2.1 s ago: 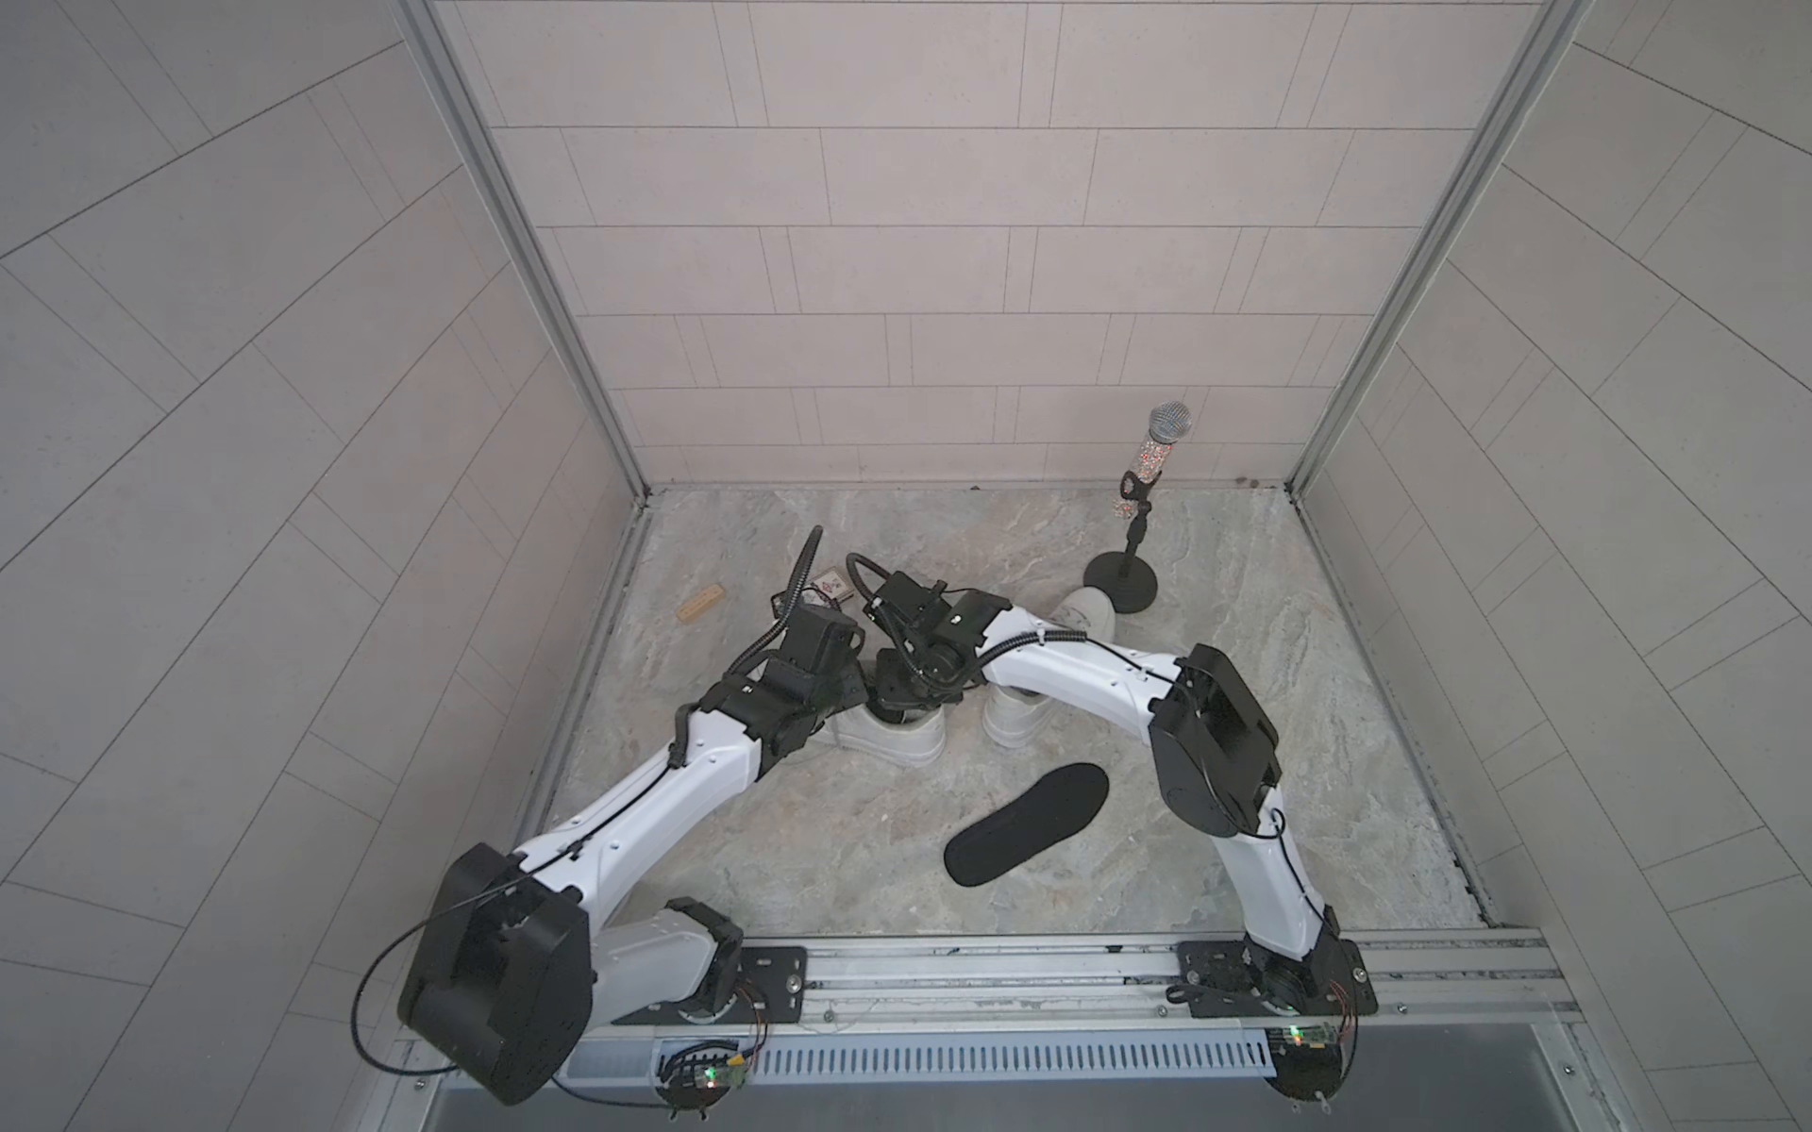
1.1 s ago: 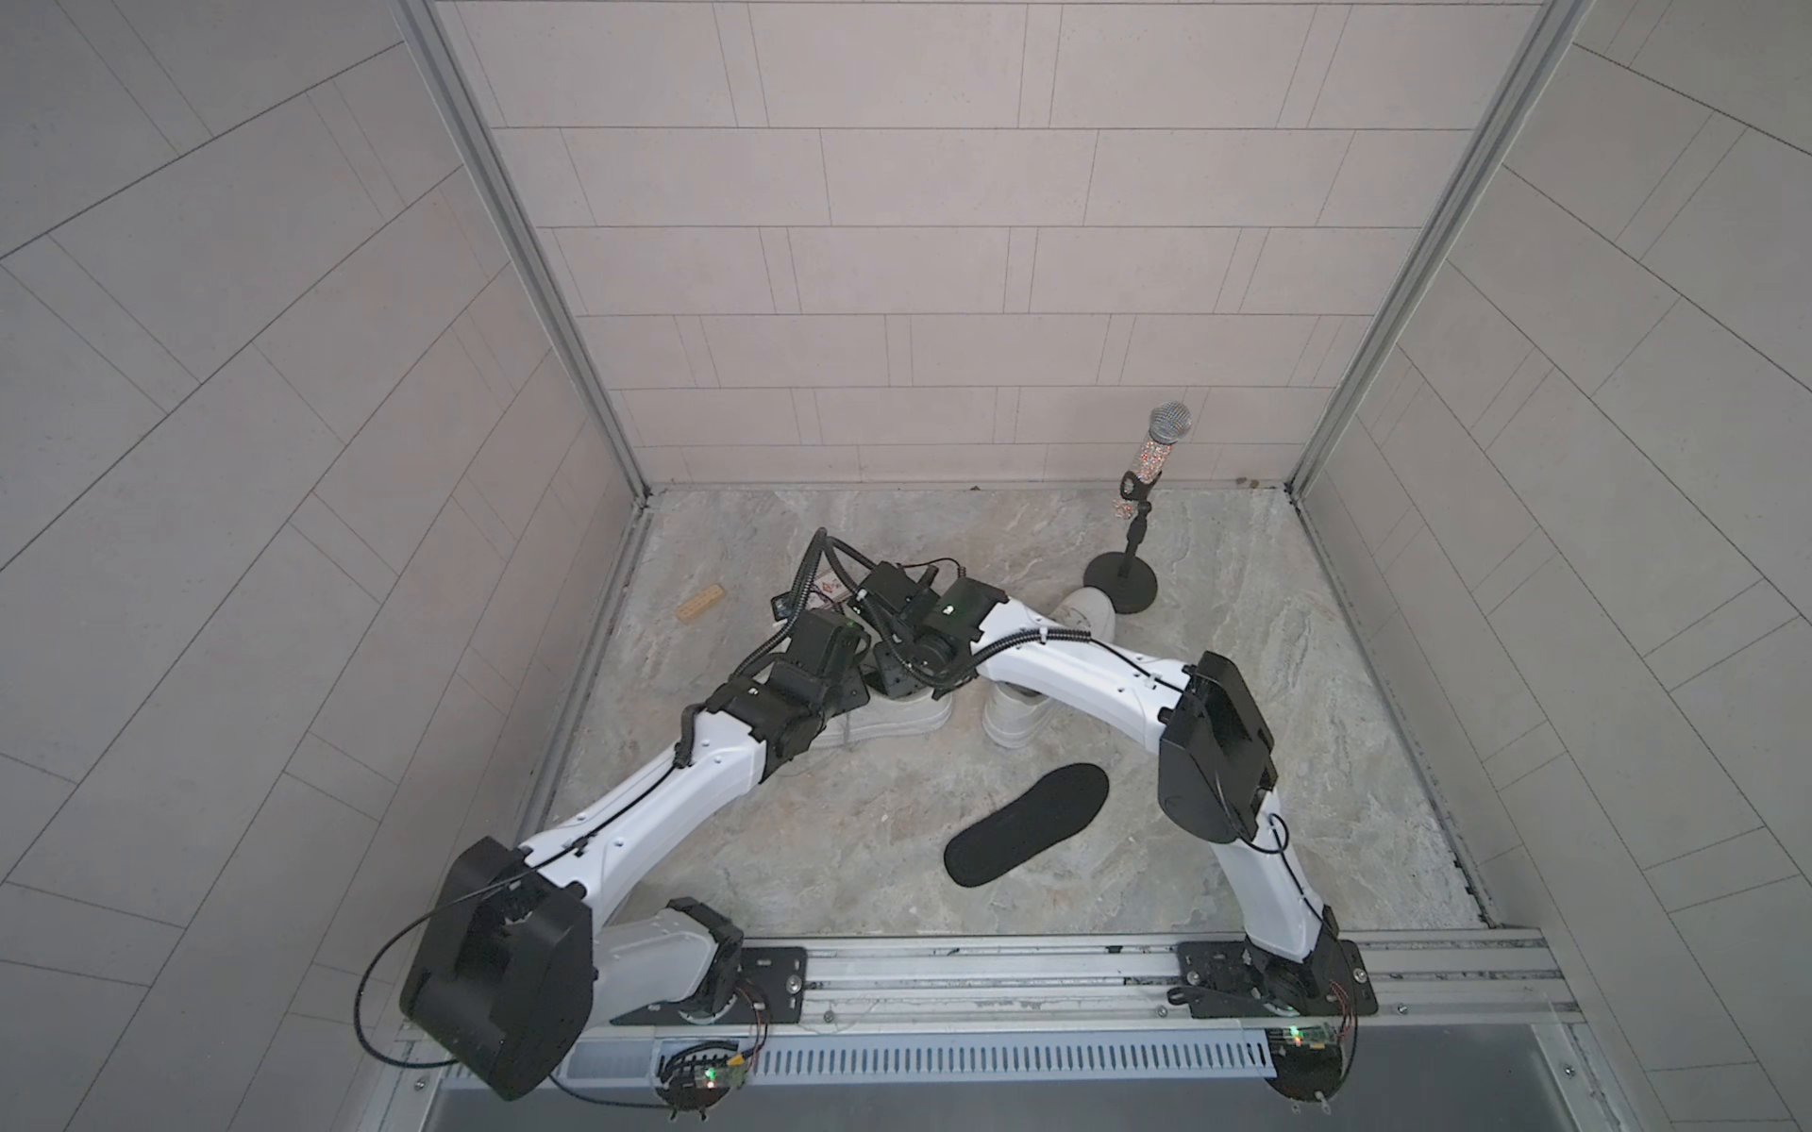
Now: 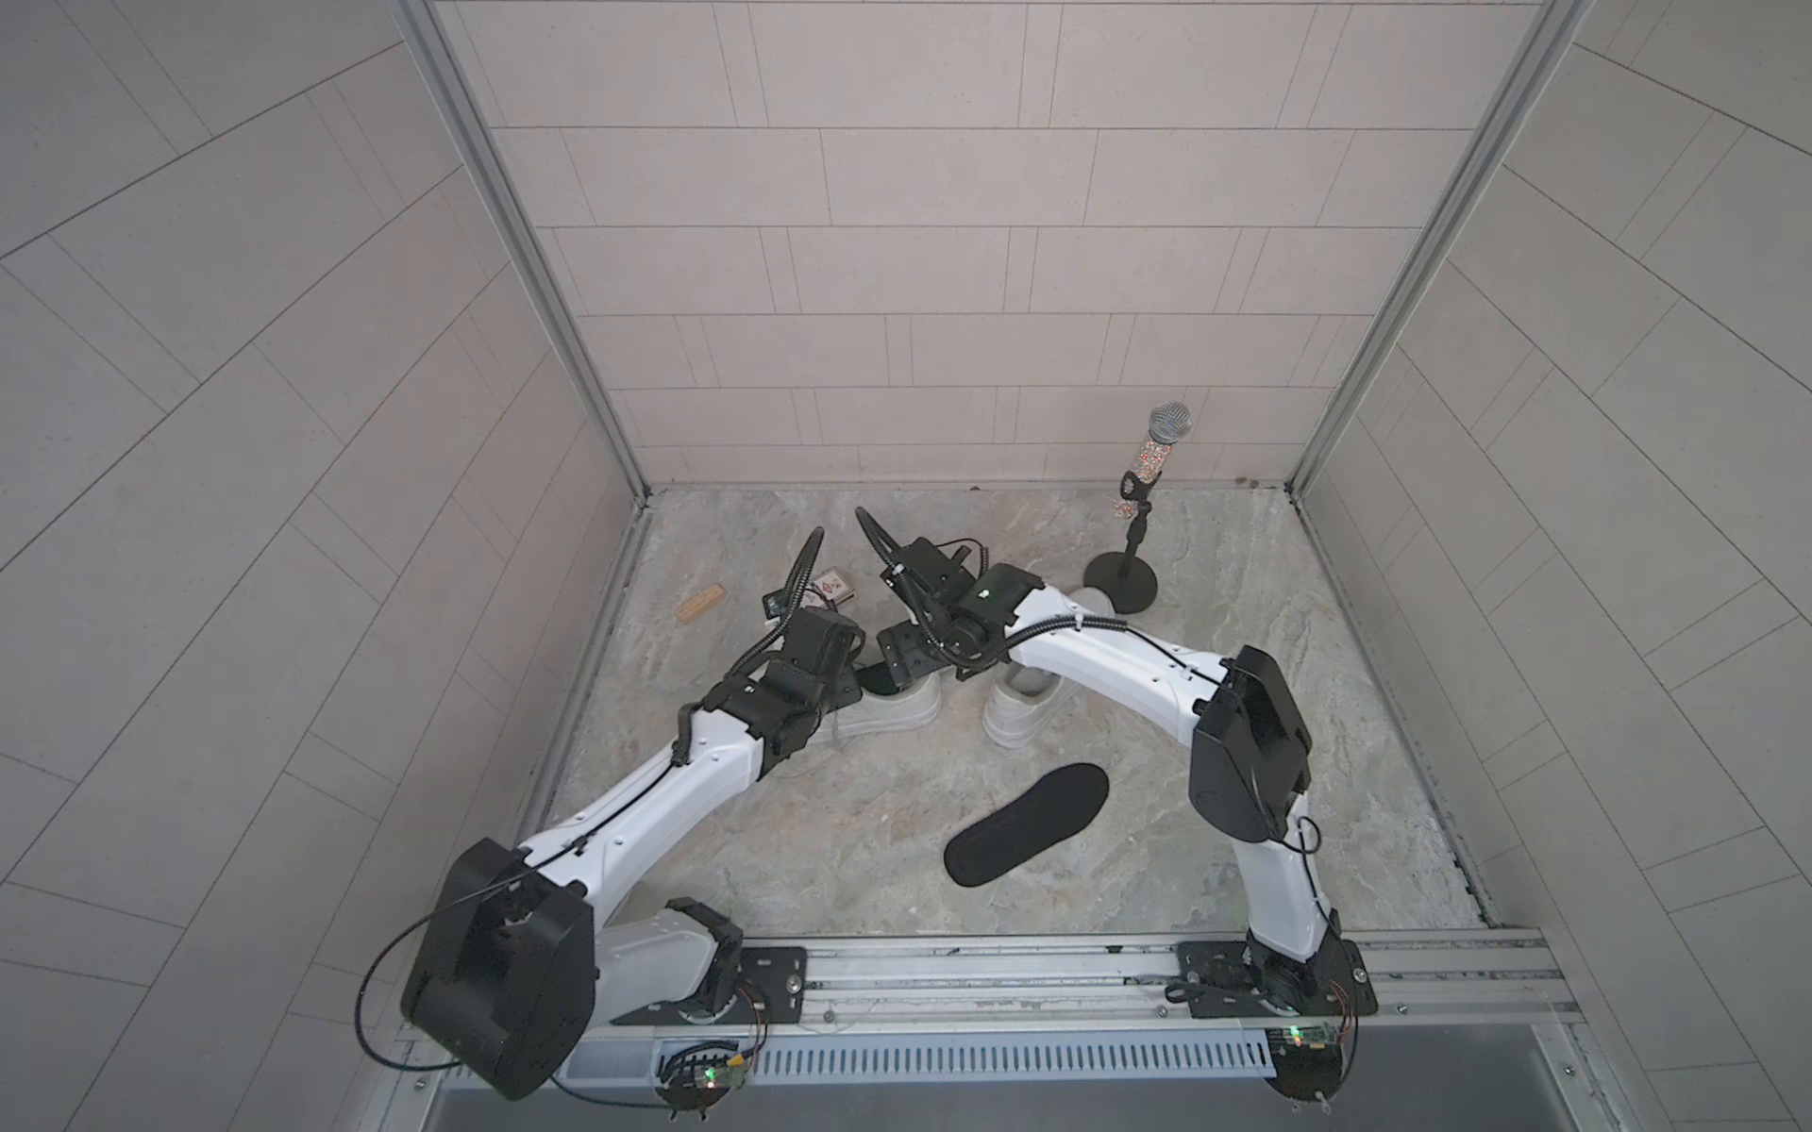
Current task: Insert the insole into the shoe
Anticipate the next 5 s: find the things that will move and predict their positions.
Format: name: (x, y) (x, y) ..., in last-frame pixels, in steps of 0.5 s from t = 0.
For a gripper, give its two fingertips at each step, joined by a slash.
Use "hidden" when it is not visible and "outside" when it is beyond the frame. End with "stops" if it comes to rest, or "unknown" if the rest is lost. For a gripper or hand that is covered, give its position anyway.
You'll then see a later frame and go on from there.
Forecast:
black insole: (852, 691) (852, 689) (852, 689) (851, 691) (849, 691) (861, 682) (835, 665) (849, 659) (847, 659) (811, 657) (776, 654)
white sneaker: (849, 699) (849, 697) (849, 697) (849, 699) (847, 699) (858, 691) (835, 674) (849, 666) (847, 668) (811, 662) (776, 657)
left gripper: (861, 685)/(849, 702) (861, 687)/(849, 704) (859, 689)/(848, 706) (858, 691)/(847, 707) (858, 691)/(847, 707) (861, 676)/(849, 693) (838, 642)/(821, 654) (848, 674)/(832, 690) (861, 685)/(841, 696) (820, 674)/(798, 682) (779, 662)/(756, 668)
right gripper: (886, 662)/(900, 682) (892, 671)/(906, 687) (895, 676)/(909, 691) (887, 677)/(901, 691) (869, 679)/(883, 693) (897, 688)/(909, 707) (858, 682)/(866, 705) (909, 659)/(920, 674) (917, 665)/(929, 682) stops

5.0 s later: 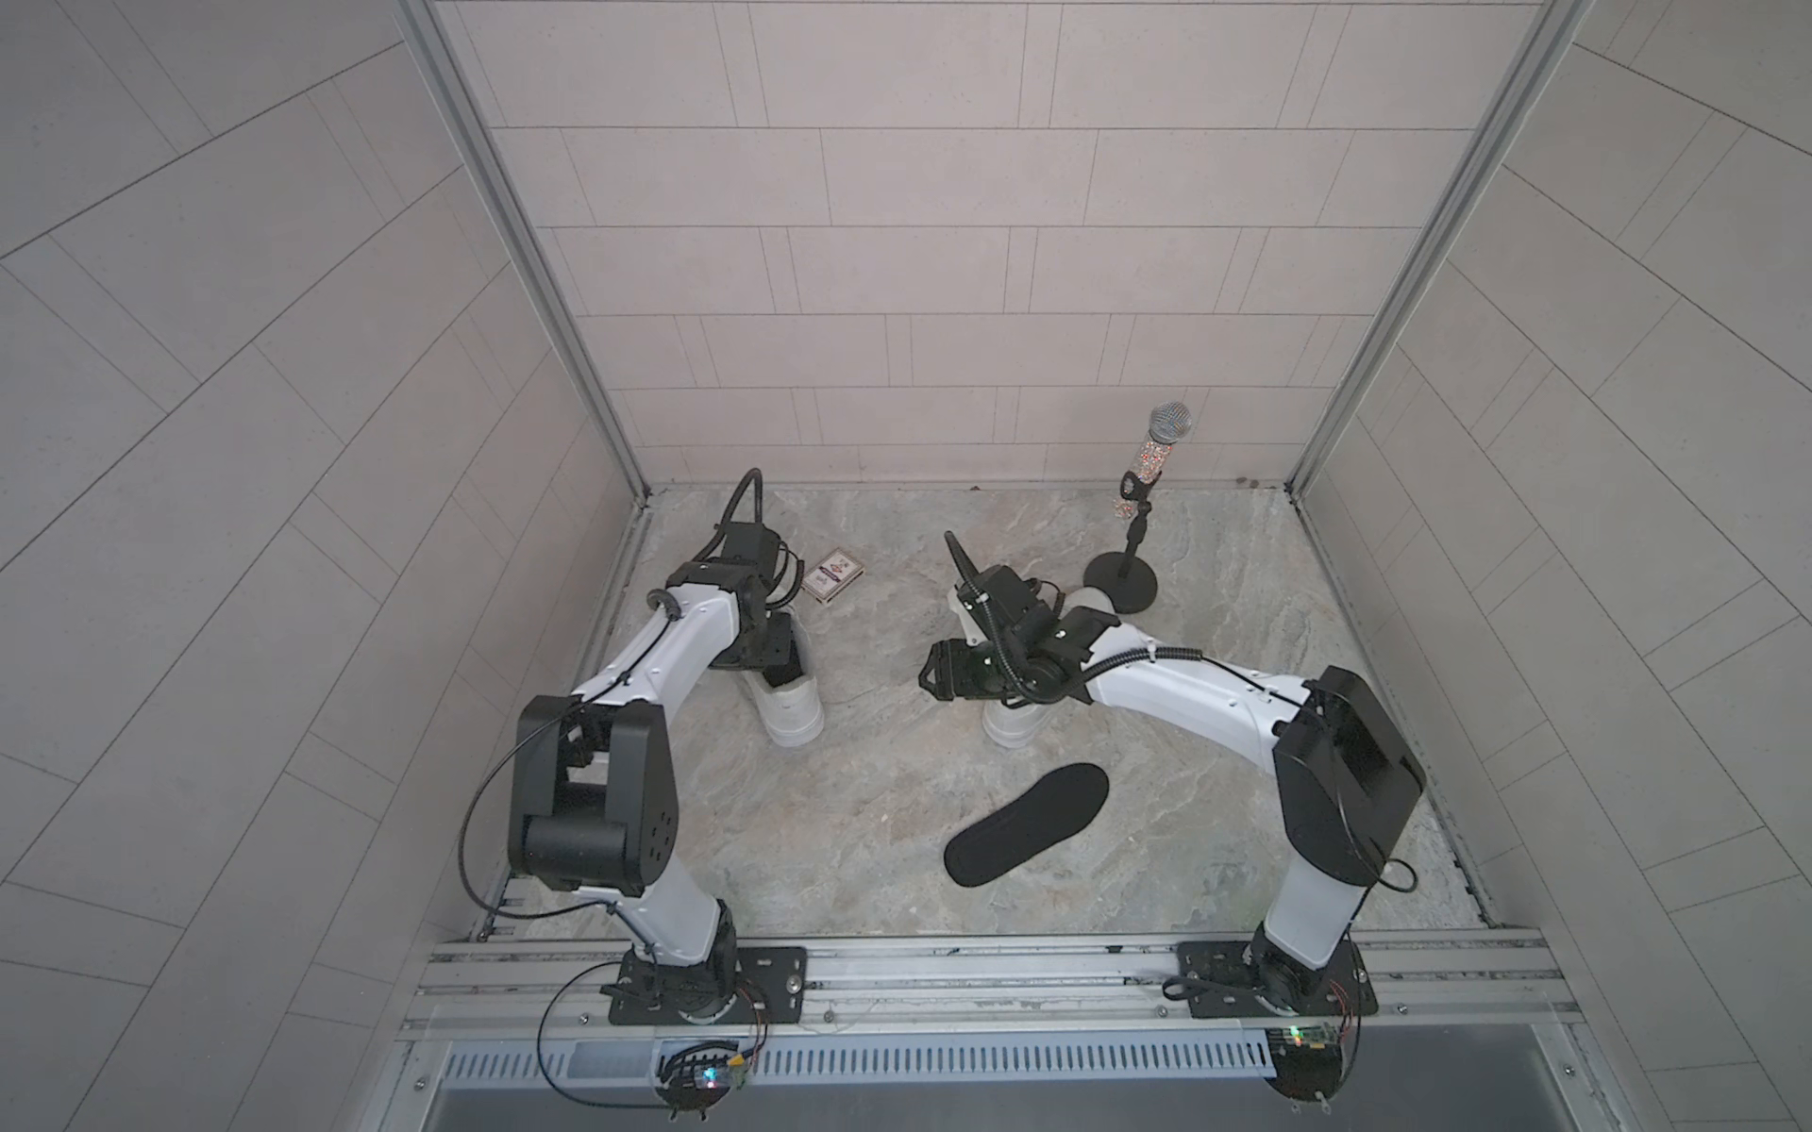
white sneaker: (1045, 665) (1045, 665) (1045, 665) (1045, 665) (1045, 665) (1045, 665) (1043, 665) (1017, 667) (974, 670) stops
left gripper: (779, 662)/(756, 668) (770, 674)/(745, 676) (807, 645)/(782, 648) (977, 657)/(951, 657) (999, 660)/(975, 662) (1020, 663)/(999, 667) (1039, 671)/(1019, 677) (1017, 687)/(998, 692) (973, 695)/(953, 701) stops
right gripper: (920, 676)/(934, 693) (937, 679)/(951, 696) (1005, 671)/(1016, 693) (1039, 668)/(1050, 691) (1048, 672)/(1059, 695) (1056, 677)/(1068, 699) (1056, 678)/(1068, 700) (1026, 676)/(1037, 696) (985, 681)/(997, 700) (993, 677)/(1006, 695) (999, 674)/(1013, 691)

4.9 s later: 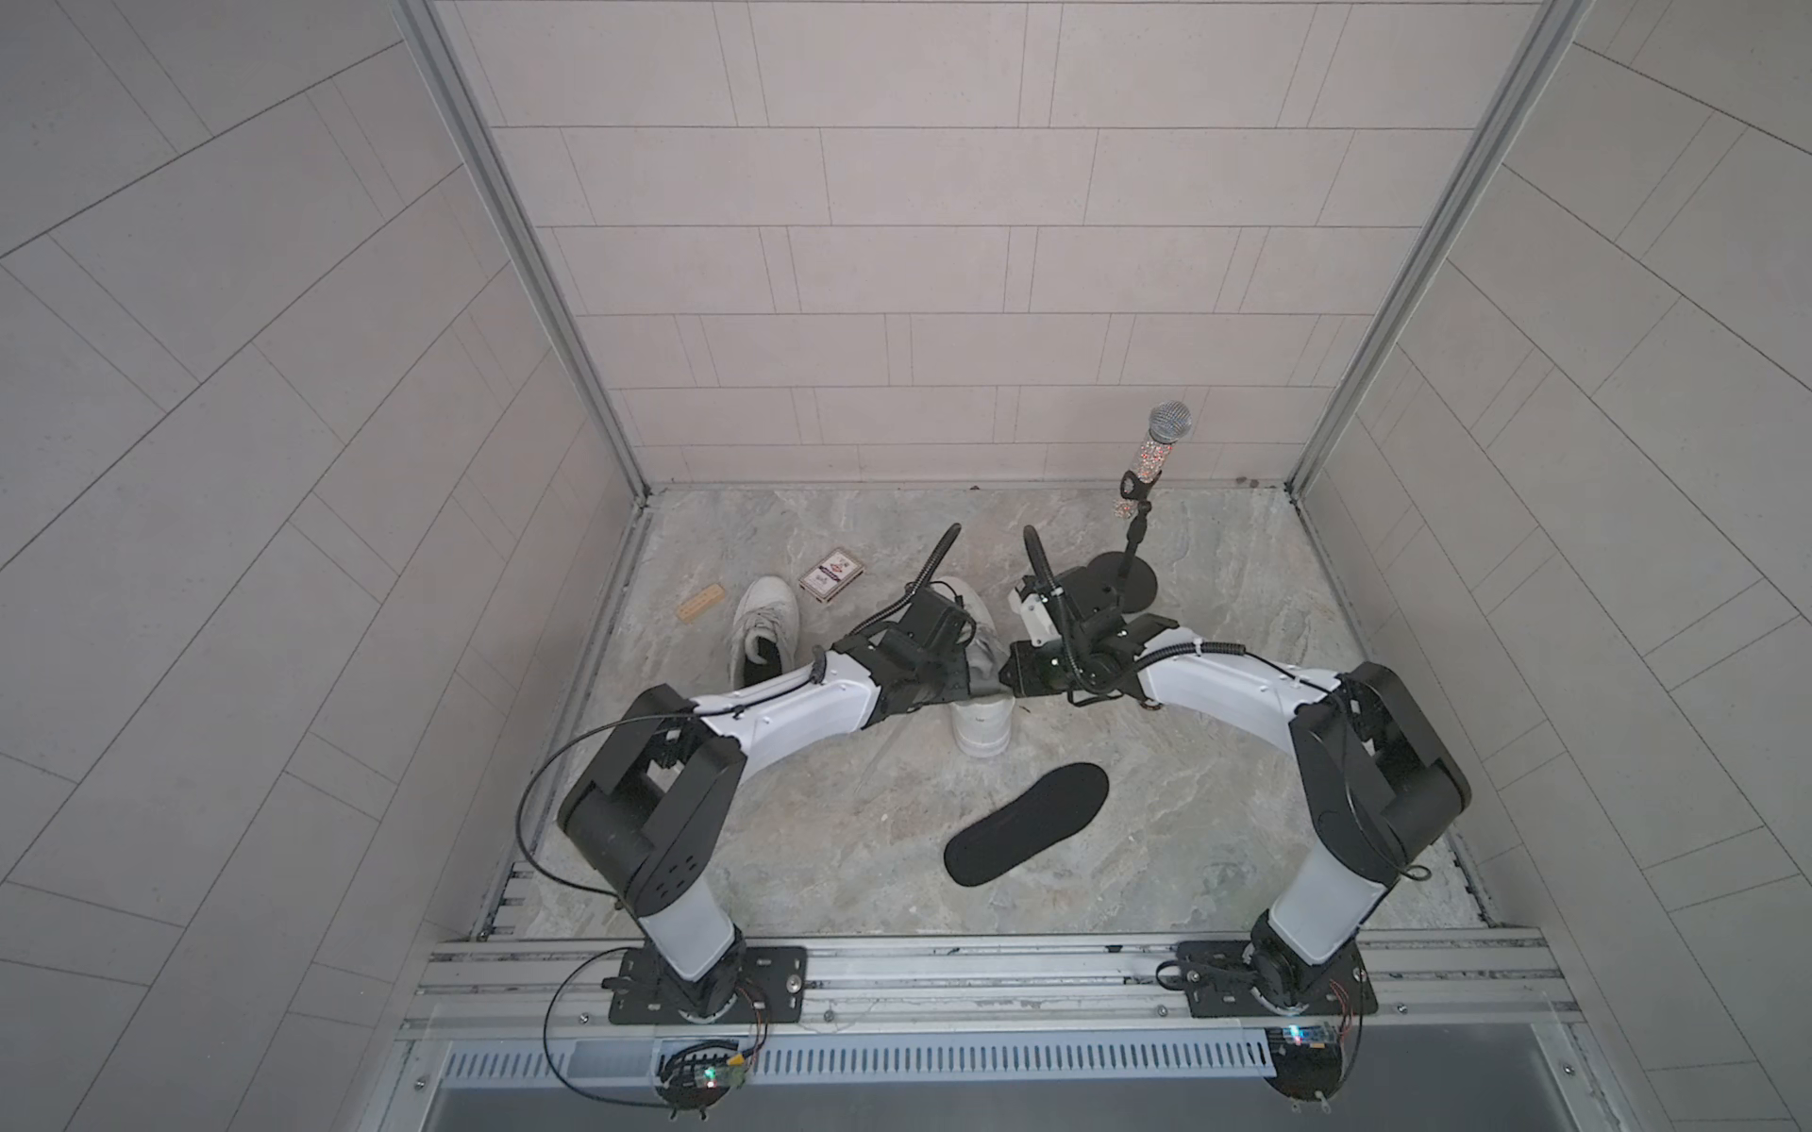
left gripper: (965, 691)/(948, 696) (963, 696)/(946, 701) (977, 701)/(958, 707) (1004, 718)/(984, 727) (1011, 724)/(990, 733) (998, 691)/(976, 696) (974, 653)/(956, 654) (959, 649)/(942, 653) (946, 656)/(928, 664) (940, 659)/(923, 668) (936, 645)/(919, 654)
right gripper: (999, 674)/(1014, 691) (997, 679)/(1011, 696) (1016, 667)/(1030, 681) (1055, 654)/(1069, 671) (1072, 659)/(1086, 676) (1061, 684)/(1077, 701) (1026, 693)/(1042, 711) (1011, 680)/(1024, 700) (1025, 681)/(1035, 701) stops

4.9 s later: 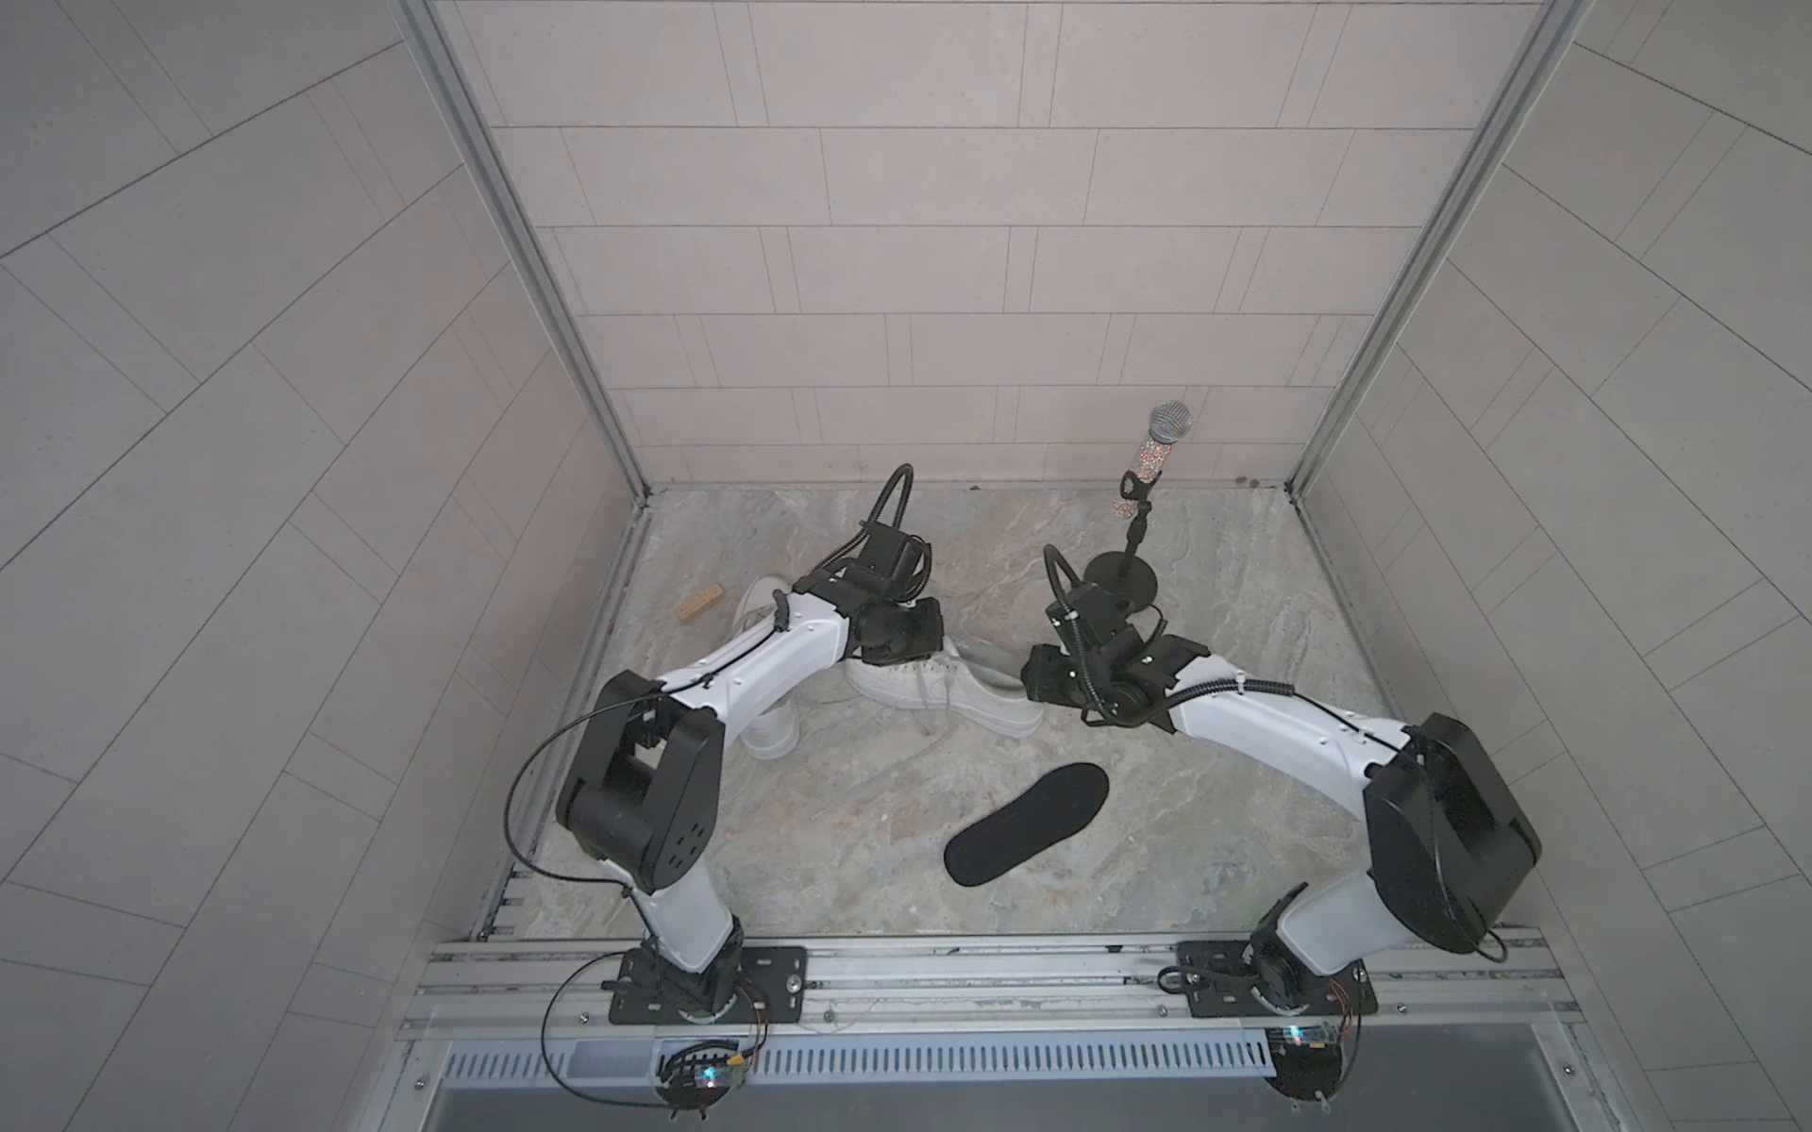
black insole: (1025, 824) (1025, 824) (1025, 824) (1025, 824) (1025, 824) (1025, 824) (1032, 807) (1038, 707) (1040, 640) (1043, 650) (1028, 710)
left gripper: (937, 648)/(920, 657) (932, 637)/(915, 645) (1030, 756)/(1002, 778) (1045, 794)/(1020, 816) (1048, 799)/(1026, 821) (1050, 804)/(1031, 823) (1050, 786)/(1035, 801) (1033, 700)/(1024, 714) (1024, 641)/(1018, 655) (1005, 626)/(995, 644) (982, 621)/(963, 645)
right gripper: (1022, 676)/(1033, 696) (1045, 648)/(1062, 674) (1121, 676)/(1141, 702) (1121, 682)/(1140, 705) (1118, 682)/(1138, 705) (1118, 684)/(1138, 707) (1120, 685)/(1140, 707) (1108, 654)/(1127, 679) (1086, 627)/(1096, 651) (1072, 637)/(1073, 658) (1050, 687)/(1059, 707)

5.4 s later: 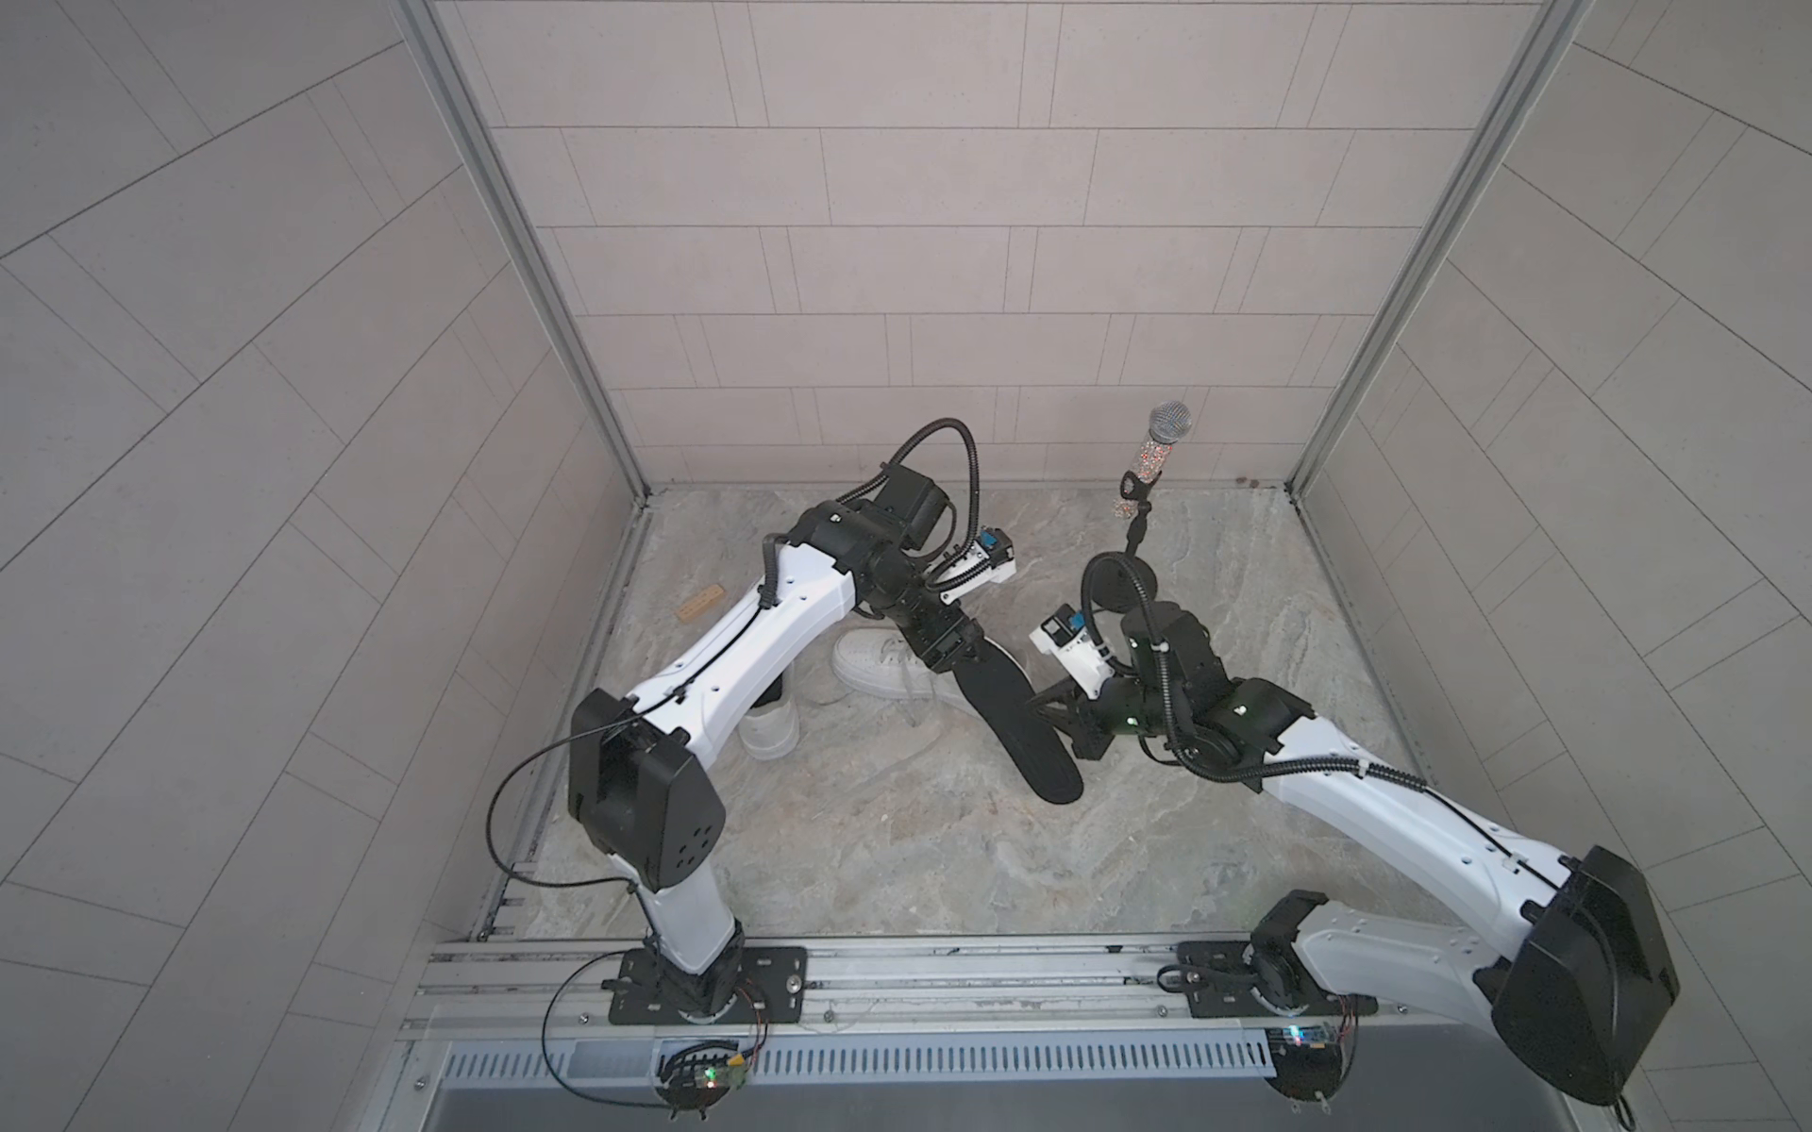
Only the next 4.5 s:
black insole: (1016, 719) (1022, 699) (1021, 690) (1015, 693) (1004, 691) (986, 688) (984, 693) stops
right gripper: (1036, 696)/(1050, 719) (1045, 687)/(1057, 710) (1048, 683)/(1059, 706) (1041, 687)/(1053, 709) (1018, 692)/(1031, 712) (984, 697)/(998, 717) (990, 704)/(1005, 726) (1005, 698)/(1032, 737) (1011, 707)/(1037, 749) (1005, 724)/(1014, 758)

